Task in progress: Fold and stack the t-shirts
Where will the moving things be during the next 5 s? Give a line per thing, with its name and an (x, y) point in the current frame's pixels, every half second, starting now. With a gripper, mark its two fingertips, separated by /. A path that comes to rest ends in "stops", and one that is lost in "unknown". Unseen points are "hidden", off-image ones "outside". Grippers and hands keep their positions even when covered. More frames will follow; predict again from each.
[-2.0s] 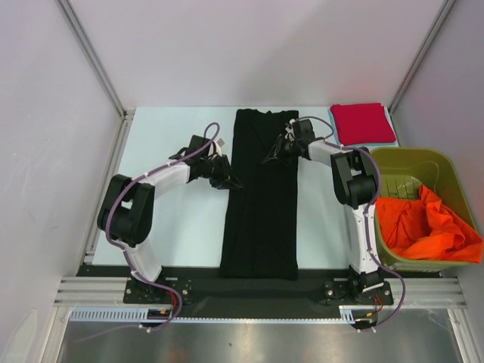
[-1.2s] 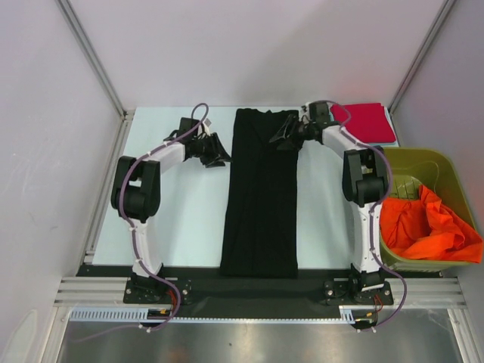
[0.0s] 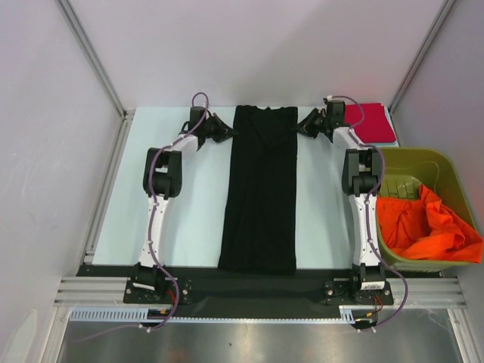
black t-shirt: (261, 191) (259, 186) (259, 186) (259, 186) (259, 186) (259, 186) (259, 185) (260, 176) (261, 158) (261, 154) (261, 153)
robot's left gripper: (236, 133)/(236, 133) (217, 134)/(223, 130) (199, 192)/(211, 188) (210, 240)/(224, 237) (214, 250)/(224, 247) (217, 255)/(225, 252) (221, 258)/(221, 258) (229, 228)/(229, 228) (231, 161)/(231, 161) (233, 156)/(233, 156) (234, 151)/(235, 150)
robot's right gripper: (293, 130)/(293, 130) (294, 123)/(299, 129) (293, 158)/(306, 165) (291, 245)/(303, 249) (292, 260)/(299, 264) (289, 259)/(296, 262) (292, 262)/(292, 262) (293, 230)/(293, 230) (291, 170)/(291, 170) (290, 155)/(290, 155) (292, 150)/(292, 150)

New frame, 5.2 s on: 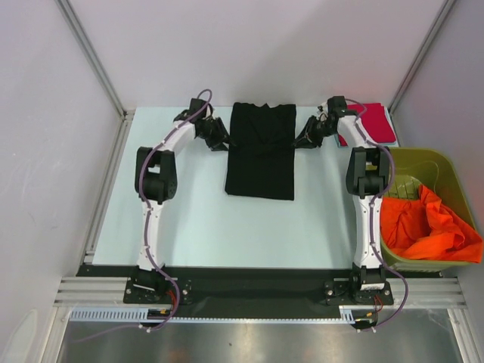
black t-shirt: (262, 152) (262, 152) (262, 152) (262, 152) (262, 152) (262, 152) (262, 152) (261, 154) (257, 168) (255, 194) (256, 198)
robot's left gripper: (228, 149)/(234, 144) (226, 155)/(234, 151) (238, 188)/(241, 186) (220, 197)/(230, 193) (222, 203)/(228, 193) (226, 197)/(229, 189) (228, 194)/(229, 190) (230, 192)/(230, 192) (227, 211)/(227, 211) (225, 247)/(225, 247) (220, 250)/(220, 250)
robot's right gripper: (294, 145)/(296, 147) (296, 153)/(300, 157) (281, 190)/(283, 192) (296, 187)/(304, 193) (285, 193)/(290, 202) (289, 198)/(293, 205) (289, 195)/(292, 201) (291, 199)/(291, 199) (289, 212)/(289, 212) (294, 243)/(294, 243) (291, 244)/(291, 244)

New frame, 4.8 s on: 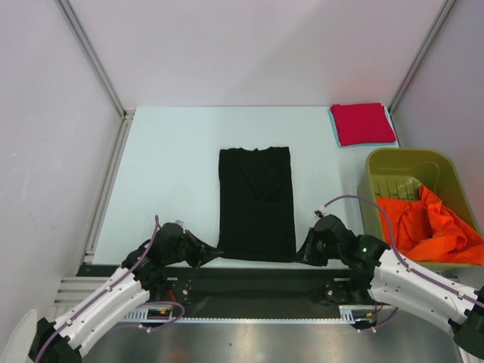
black t-shirt: (256, 205) (255, 190) (253, 177) (254, 174) (254, 170) (254, 166) stops
robot's left gripper: (221, 252)/(221, 252) (218, 207)/(218, 207) (221, 156)/(221, 156) (229, 146)/(229, 146) (229, 141)/(229, 141) (222, 136)/(226, 132) (231, 137)/(236, 132) (243, 144)/(244, 141) (224, 136)/(227, 131) (243, 153)/(246, 149) (231, 182)/(234, 178)
robot's right gripper: (294, 259)/(294, 259) (291, 207)/(291, 207) (289, 165)/(289, 165) (289, 151)/(289, 151) (288, 147)/(288, 147) (289, 136)/(292, 138) (283, 142)/(286, 146) (269, 148)/(270, 149) (294, 135)/(295, 138) (264, 149)/(266, 152) (277, 188)/(278, 189)

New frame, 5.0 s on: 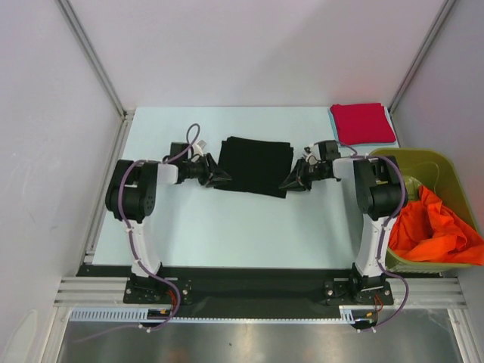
black t-shirt: (254, 166) (254, 166) (254, 166) (254, 165) (254, 164) (254, 164) (255, 165) (256, 165) (256, 165) (258, 165) (275, 161)
robot's left gripper: (227, 182)/(231, 178) (213, 184)/(222, 177) (235, 211)/(240, 199) (250, 211)/(253, 200) (266, 200)/(268, 187) (271, 194)/(272, 181) (276, 186)/(276, 181) (274, 183)/(274, 183) (274, 182)/(274, 182) (275, 184)/(275, 181) (253, 201)/(257, 194)
robot's right gripper: (280, 187)/(282, 189) (289, 180)/(298, 185) (283, 195)/(290, 203) (282, 192)/(282, 192) (280, 183)/(280, 183) (280, 184)/(280, 184) (283, 182)/(284, 183) (287, 171)/(298, 184) (281, 159)/(292, 174) (285, 162)/(286, 163) (301, 152)/(301, 152)

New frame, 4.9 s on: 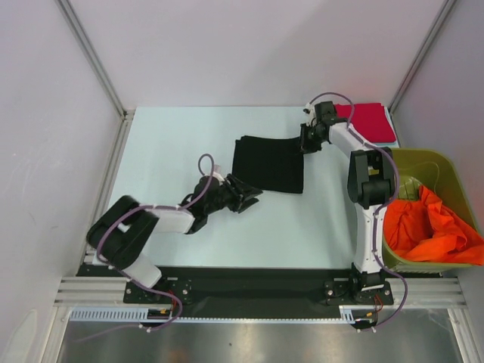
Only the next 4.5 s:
black t-shirt: (268, 164) (319, 139) (335, 130) (349, 122) (353, 120) (355, 120) (360, 121) (361, 124) stops
robot's left gripper: (258, 198)/(262, 191) (242, 209)/(248, 205) (242, 213)/(248, 209) (242, 212)/(249, 209) (241, 214)/(248, 211) (239, 215)/(246, 211) (239, 217)/(246, 213) (239, 216)/(247, 211) (232, 216)/(240, 211) (221, 226)/(227, 217)
robot's right gripper: (298, 153)/(298, 153) (331, 116)/(331, 115) (349, 100)/(349, 100) (354, 96)/(355, 96) (366, 91)/(366, 90) (367, 92)/(367, 92) (377, 97)/(378, 97) (381, 96)/(402, 90) (336, 90)/(362, 87) (295, 174)/(307, 185)

